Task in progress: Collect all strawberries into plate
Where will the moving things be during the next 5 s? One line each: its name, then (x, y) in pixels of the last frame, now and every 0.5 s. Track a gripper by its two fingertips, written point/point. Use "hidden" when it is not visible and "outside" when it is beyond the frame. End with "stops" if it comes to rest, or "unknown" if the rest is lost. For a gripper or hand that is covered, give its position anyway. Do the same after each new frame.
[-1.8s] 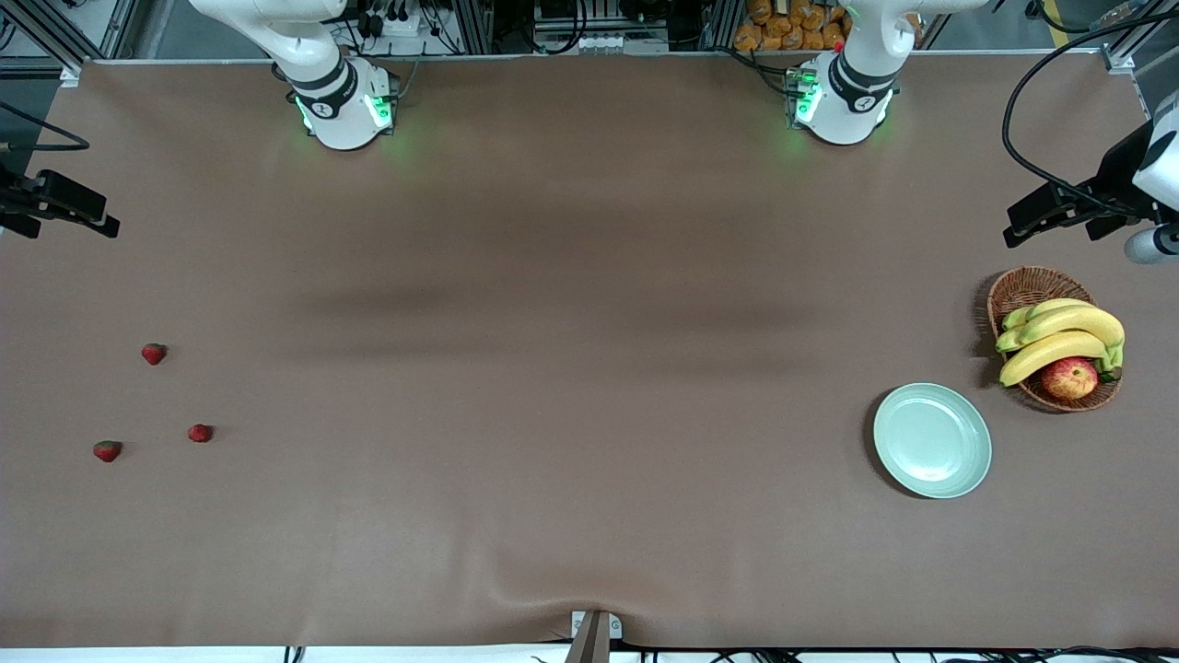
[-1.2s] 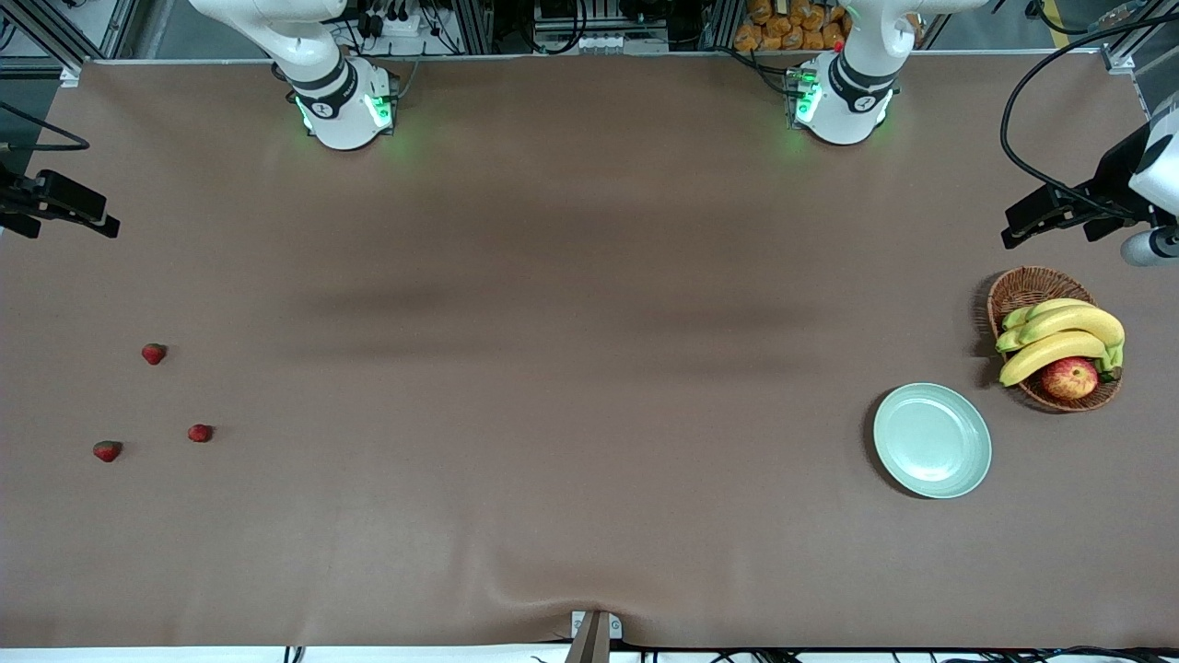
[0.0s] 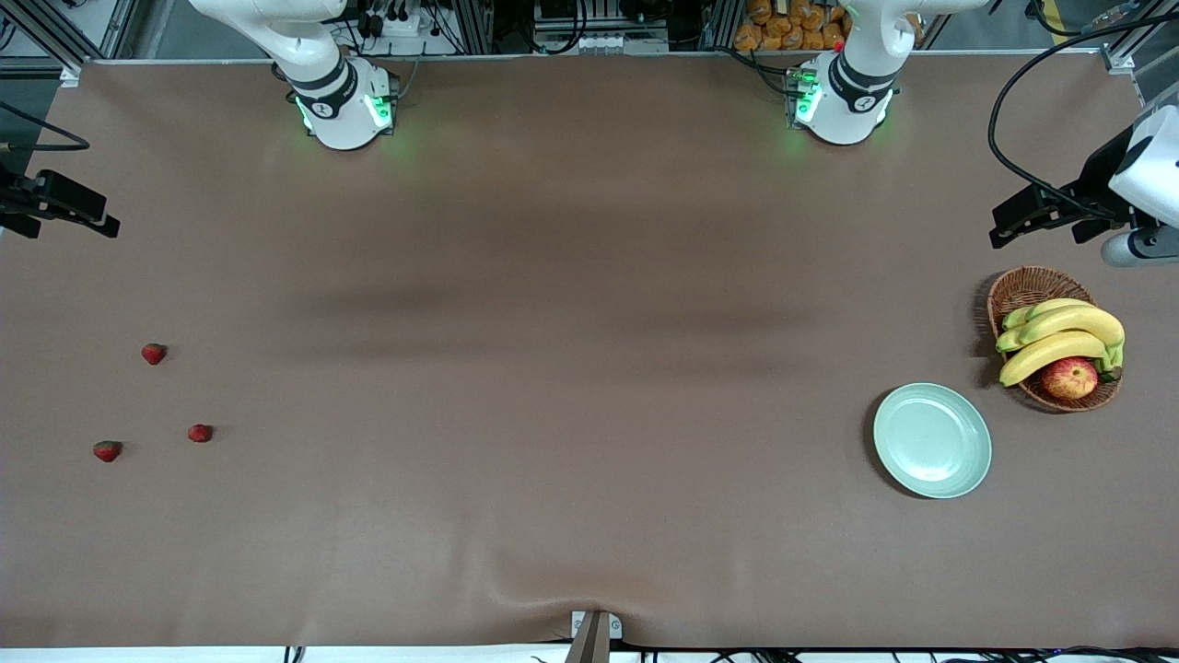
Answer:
robot's right gripper: (42, 231)/(115, 230) (44, 234)/(116, 233) (50, 253)/(121, 253) (74, 304)/(143, 306) (115, 351)/(178, 352) (128, 396)/(185, 400) (138, 420)/(190, 427) (163, 423)/(211, 429) (169, 426)/(217, 430) (174, 430)/(221, 434) (189, 433)/(214, 435)

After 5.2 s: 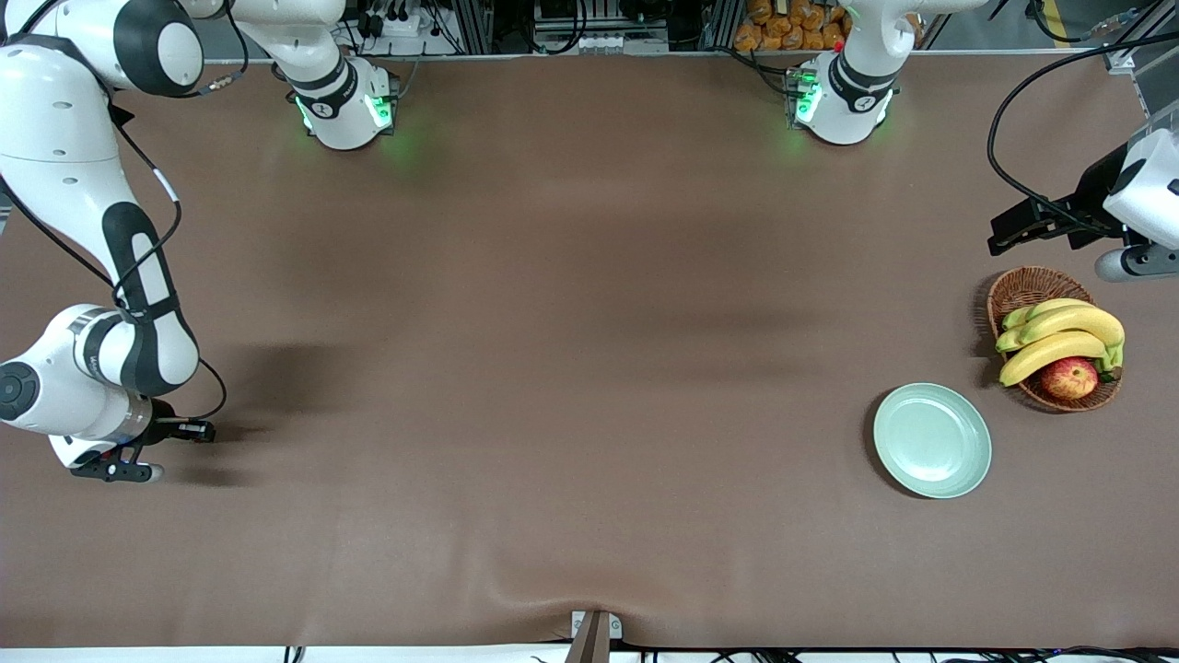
small red strawberry: hidden (234, 444) (363, 415) (492, 387) (585, 365) (628, 354) (645, 352) stops
robot's left gripper: (991, 251)/(1064, 244) (990, 251)/(1064, 244) (978, 260)/(1050, 254) (977, 260)/(1050, 255) (974, 262)/(1046, 257) (971, 268)/(1043, 262) (961, 274)/(1031, 269) (928, 286)/(994, 284) (852, 315)/(915, 316) (764, 323)/(825, 324) (693, 334)/(750, 335)
robot's right gripper: (193, 434)/(208, 435) (222, 448)/(238, 446) (343, 441)/(360, 434) (487, 393)/(501, 381) (586, 376)/(597, 362) (631, 360)/(643, 348) (634, 358)/(654, 341) (611, 383)/(651, 352) (487, 412)/(538, 387) (317, 422)/(371, 416) (163, 391)/(212, 397)

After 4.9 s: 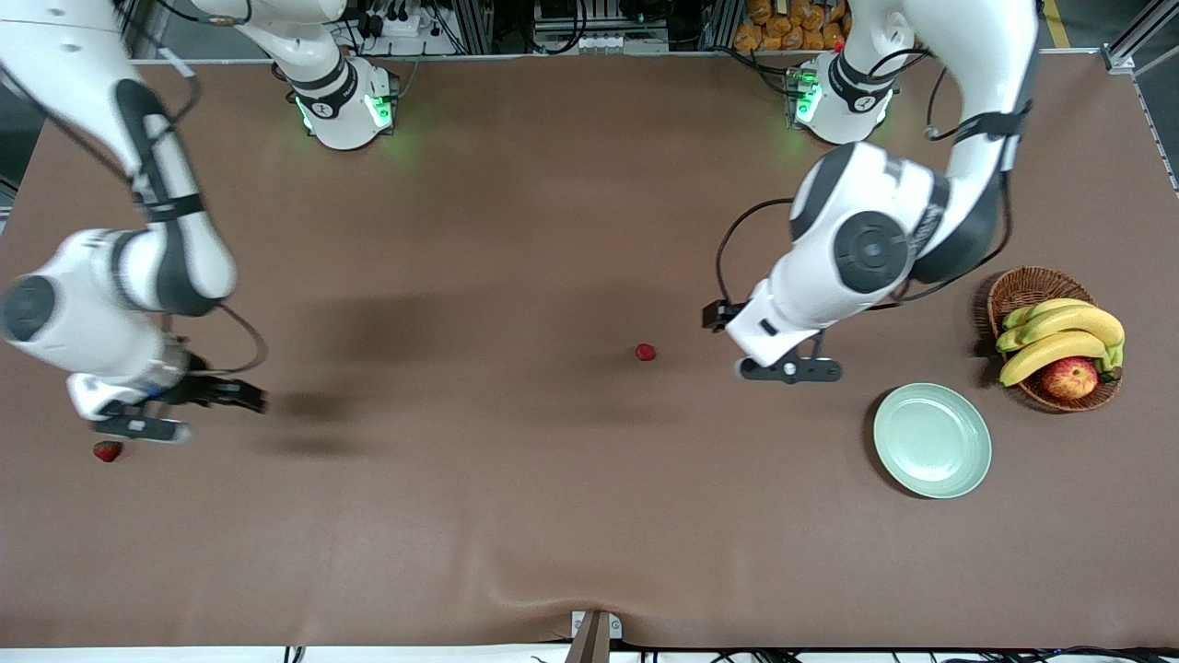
small red strawberry: hidden (153, 354) (153, 354) (153, 354) (153, 354) (153, 354) (153, 354) (153, 355) (155, 360) (168, 388) (298, 406)
robot's left gripper: (713, 328)/(771, 330) (655, 356)/(708, 357) (615, 355)/(665, 359) (622, 358)/(667, 361) (626, 356)/(667, 359) (623, 352)/(658, 354) (634, 352)/(649, 353) (640, 359)/(656, 360) (723, 387)/(740, 388) (817, 411)/(835, 413) (915, 417)/(933, 421)
robot's right gripper: (204, 401)/(254, 406) (123, 369)/(169, 377) (123, 359)/(167, 361) (129, 349)/(172, 350) (129, 347)/(172, 348) (129, 346)/(172, 347) (131, 348)/(170, 349) (140, 349)/(169, 350) (149, 352)/(163, 352) (153, 384)/(170, 379) (282, 410)/(299, 400)

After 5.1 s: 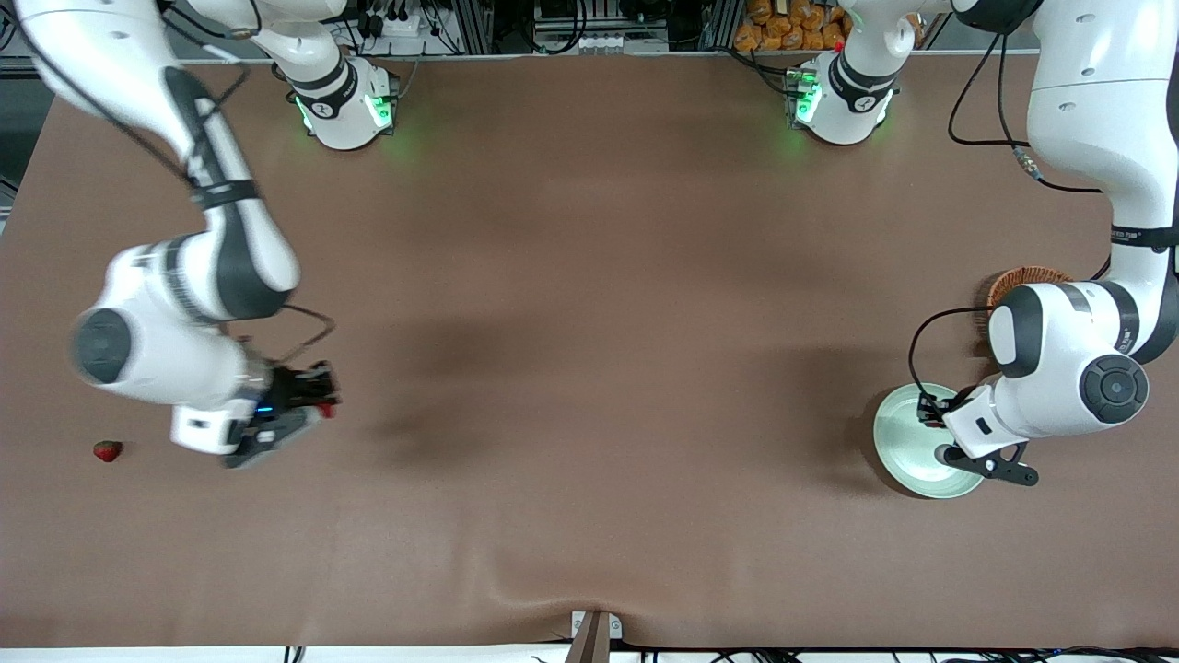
small red strawberry: (326, 409) (446, 402) (561, 399) (624, 383) (634, 387) (634, 387) (634, 387) (634, 387) hidden hidden hidden
robot's left gripper: (922, 418)/(940, 423) (920, 439)/(937, 444) (908, 438)/(946, 449) (901, 435)/(954, 452) (855, 418)/(907, 434) (790, 399)/(841, 412) (704, 376)/(757, 386) (647, 374)/(698, 381) (618, 380)/(665, 387) (615, 379)/(648, 384) (626, 386)/(657, 390)
robot's right gripper: (312, 409)/(329, 399) (436, 412)/(451, 402) (555, 396)/(571, 388) (618, 385)/(633, 376) (623, 389)/(646, 376) (575, 416)/(622, 394) (387, 447)/(443, 437) (204, 460)/(258, 458) (98, 467)/(156, 461) (66, 463)/(124, 459) (70, 451)/(121, 450)

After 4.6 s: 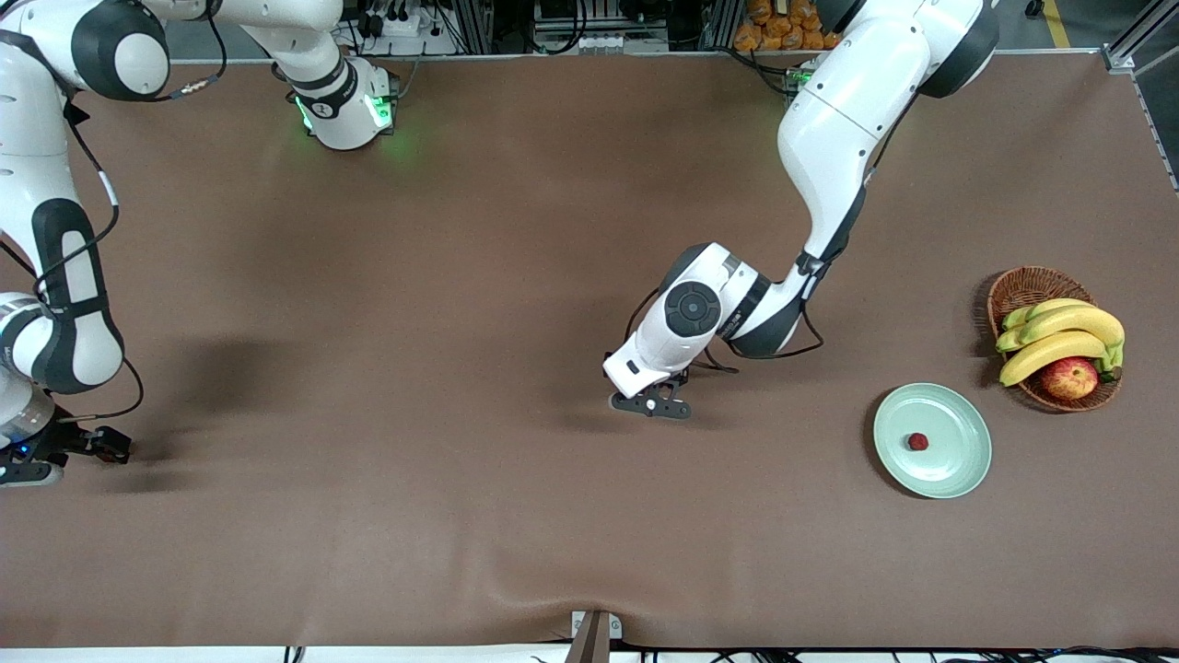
small red strawberry: hidden hidden (107, 449) (107, 449) (105, 455) (129, 475) (250, 491) (422, 472) (546, 435) (598, 429) (625, 424)
robot's left gripper: (617, 380)/(650, 385) (625, 386)/(656, 390) (623, 384)/(652, 388) (630, 392)/(646, 394) (685, 409)/(702, 410) (781, 416)/(799, 419) (863, 418)/(881, 423) (900, 418)/(918, 423) (895, 418)/(943, 434) (879, 421)/(931, 440) (842, 421)/(894, 439)
robot's right gripper: (64, 461)/(121, 458) (73, 449)/(122, 448) (81, 448)/(128, 448) (86, 449)/(132, 446) (101, 452)/(118, 450) (110, 481)/(129, 475) (230, 506)/(246, 494) (442, 476)/(456, 463) (551, 435)/(565, 424) (588, 437)/(602, 425) (620, 430)/(640, 414)

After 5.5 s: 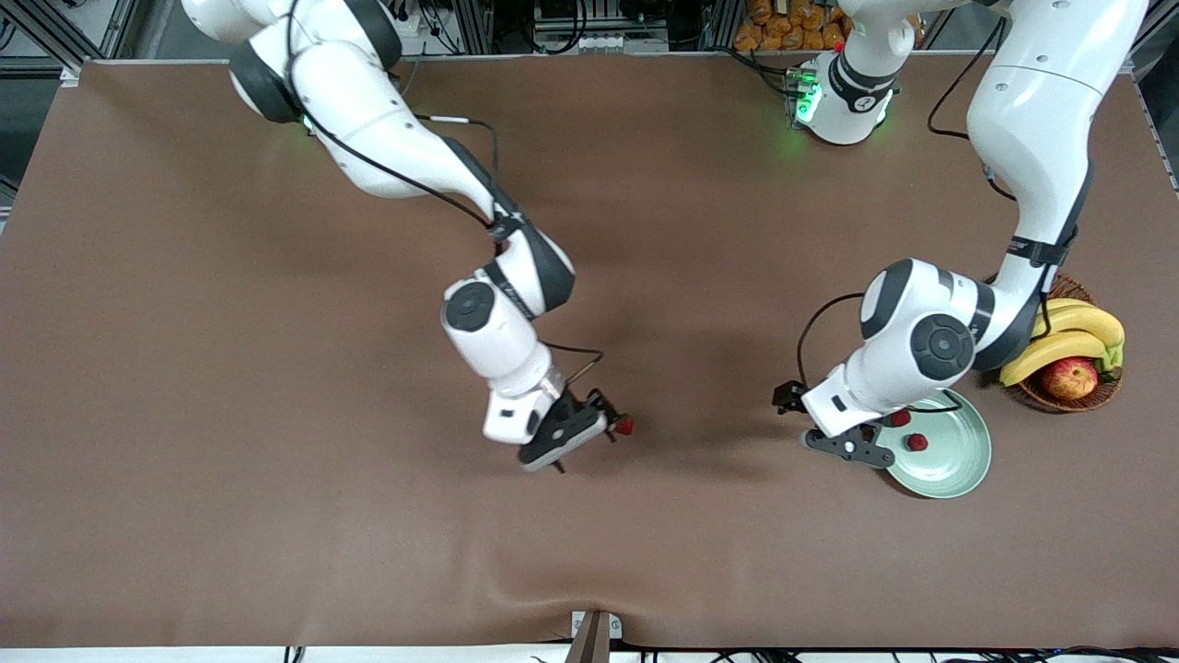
robot's left gripper: (782, 411)/(833, 424) (709, 397)/(761, 410) (660, 397)/(712, 413) (626, 408)/(674, 425) (610, 414)/(651, 430) (607, 417)/(643, 431) (605, 419)/(633, 431) (613, 427)/(629, 434) (646, 440)/(662, 446) (707, 434)/(724, 439) (809, 423)/(827, 429)
robot's right gripper: (565, 468)/(611, 439) (402, 477)/(460, 457) (199, 393)/(256, 391) (96, 290)/(164, 291) (96, 252)/(166, 253) (82, 238)/(154, 237) (59, 224)/(133, 222) (53, 221)/(126, 225) (51, 222)/(124, 227) (43, 222)/(117, 227) (31, 220)/(105, 226)

